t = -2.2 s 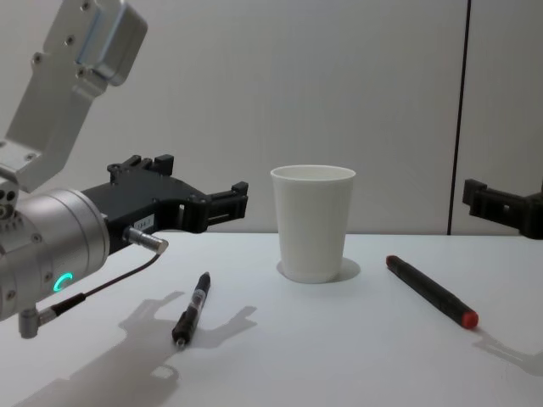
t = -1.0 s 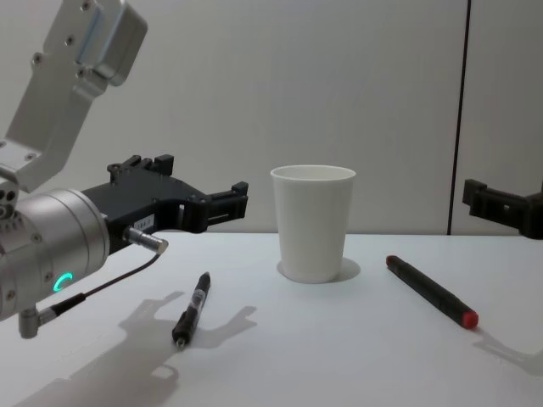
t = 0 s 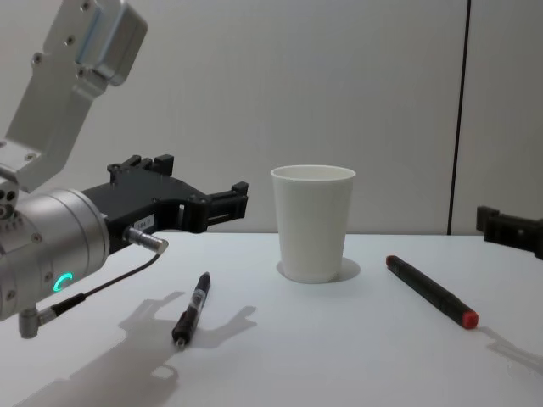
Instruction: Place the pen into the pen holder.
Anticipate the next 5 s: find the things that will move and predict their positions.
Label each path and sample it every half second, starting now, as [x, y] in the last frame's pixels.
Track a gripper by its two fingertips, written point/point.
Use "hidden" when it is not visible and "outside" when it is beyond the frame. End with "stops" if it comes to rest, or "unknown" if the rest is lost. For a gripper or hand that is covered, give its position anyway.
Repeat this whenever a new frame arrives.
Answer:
right gripper: [483, 220]/[541, 216] [461, 231]/[527, 226] [427, 240]/[501, 231] [411, 250]/[486, 241] [396, 260]/[470, 251] [390, 273]/[464, 264] [390, 286]/[463, 277] [389, 287]/[460, 278] [391, 288]/[457, 279] [393, 288]/[454, 280] [396, 287]/[451, 280]

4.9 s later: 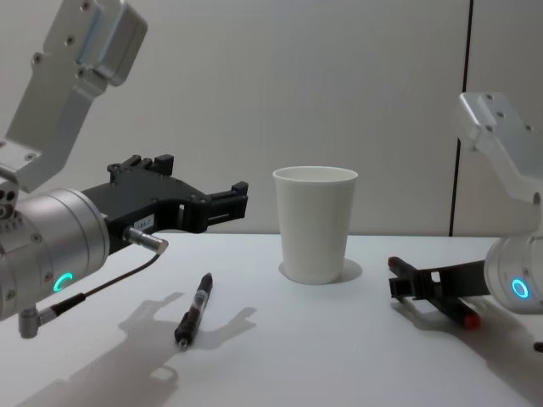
black marker with red ends: [432, 292] [432, 292] [432, 292] [432, 292] [433, 294] [434, 292] [435, 290] [440, 261] [451, 191] [473, 100] [461, 50]
right gripper: [395, 287]/[452, 280] [399, 287]/[448, 280] [405, 287]/[442, 282] [410, 287]/[436, 282] [413, 287]/[432, 282] [415, 285]/[433, 280] [416, 283]/[434, 278] [423, 254]/[439, 248] [435, 184]/[451, 176] [457, 92]/[472, 84] [444, 40]/[460, 32]

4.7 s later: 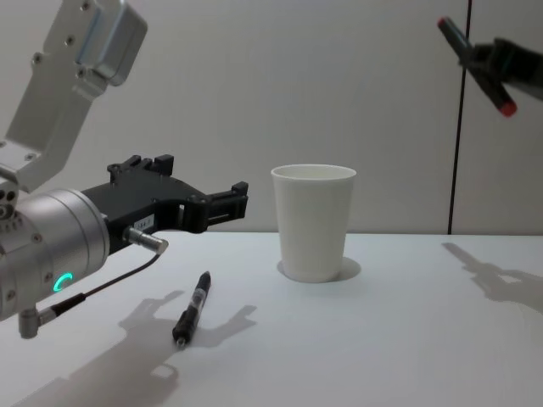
black marker with red ends: [477, 67] [450, 38] [411, 53] [372, 69] [333, 84] [323, 98] [313, 111] [303, 121] [299, 121] [309, 169] [318, 201]
right gripper: [462, 59]/[476, 52] [433, 26]/[449, 19] [396, 45]/[412, 37] [359, 63]/[374, 56] [322, 81]/[337, 75] [311, 96]/[327, 90] [301, 111]/[317, 105] [292, 122]/[308, 115] [288, 122]/[304, 116] [279, 119]/[312, 116] [268, 117]/[324, 118]

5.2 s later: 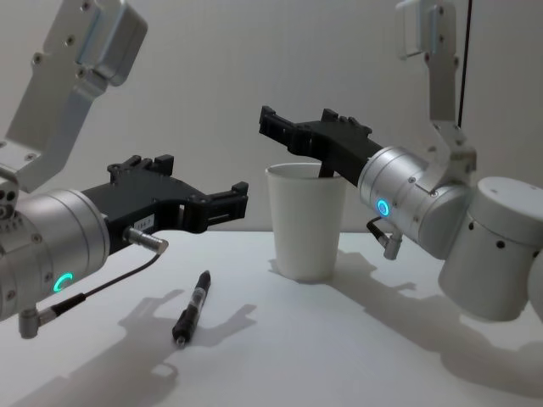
left gripper: [165, 165]/[242, 194] [165, 165]/[242, 194] [165, 165]/[242, 194] [165, 165]/[242, 194] [165, 165]/[242, 194] [165, 165]/[242, 194] [165, 165]/[242, 194] [166, 168]/[243, 197] [168, 198]/[244, 223] [169, 233]/[246, 252] [170, 259]/[249, 277]
right gripper: [265, 117]/[327, 119] [303, 100]/[367, 106] [341, 91]/[408, 102] [377, 114]/[448, 121] [414, 144]/[488, 146] [451, 177]/[530, 172] [469, 192]/[541, 188] stops

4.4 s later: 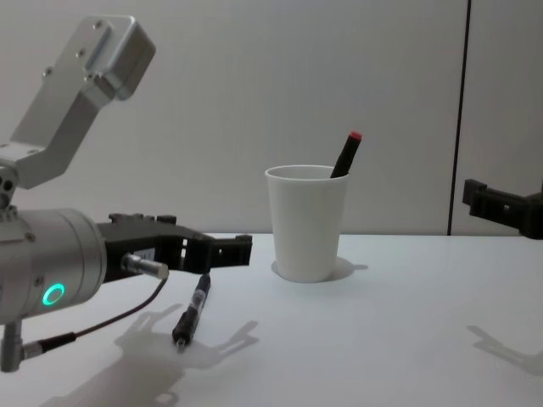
left gripper: [169, 227]/[246, 248] [170, 254]/[248, 272] [170, 281]/[250, 296] [169, 296]/[249, 309] [167, 303]/[245, 314] [166, 309]/[240, 318] [171, 310]/[231, 317] [175, 310]/[227, 316] [182, 310]/[223, 316] [189, 311]/[220, 315] [194, 311]/[217, 315]

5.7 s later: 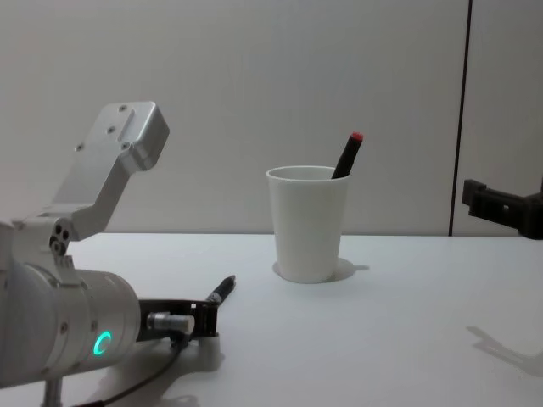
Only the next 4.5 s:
black ballpoint pen: [203, 312] [203, 310] [203, 291] [200, 234] [221, 173] [243, 113] [311, 110] [399, 129] [458, 143] [479, 148]
left gripper: [201, 312]/[213, 315] [201, 311]/[213, 314] [200, 294]/[212, 298] [196, 239]/[208, 243] [215, 180]/[227, 185] [233, 120]/[246, 126] [297, 120]/[310, 126] [379, 141]/[392, 148] [435, 156]/[448, 163] [455, 160]/[469, 167]
right gripper: [469, 192]/[541, 188] [469, 192]/[541, 188] [469, 192]/[541, 188] [469, 192]/[541, 188] [469, 192]/[541, 188] [469, 192]/[541, 188] [469, 192]/[541, 188] [469, 192]/[541, 188] [472, 193]/[541, 189] [498, 201]/[541, 198]

